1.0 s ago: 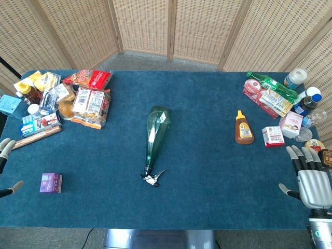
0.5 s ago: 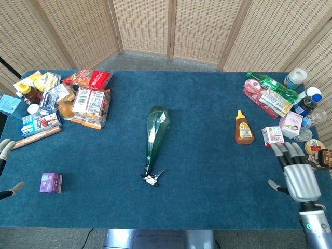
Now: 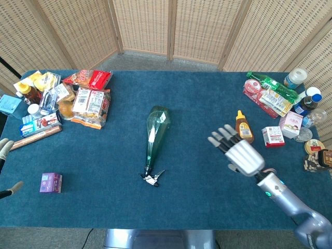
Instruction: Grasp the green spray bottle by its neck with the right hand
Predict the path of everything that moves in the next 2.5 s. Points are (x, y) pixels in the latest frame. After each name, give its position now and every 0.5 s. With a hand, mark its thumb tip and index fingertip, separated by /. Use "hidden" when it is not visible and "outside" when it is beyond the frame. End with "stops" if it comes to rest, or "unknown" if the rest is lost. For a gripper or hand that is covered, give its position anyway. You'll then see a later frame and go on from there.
green spray bottle: (156, 139) (156, 139) (156, 139) (156, 139) (156, 139) (174, 144)
right robot hand: (229, 165)/(209, 139) (175, 168)/(155, 154) (151, 171)/(131, 159) (147, 172)/(127, 161) (146, 173)/(136, 168) (151, 174)/(149, 170)

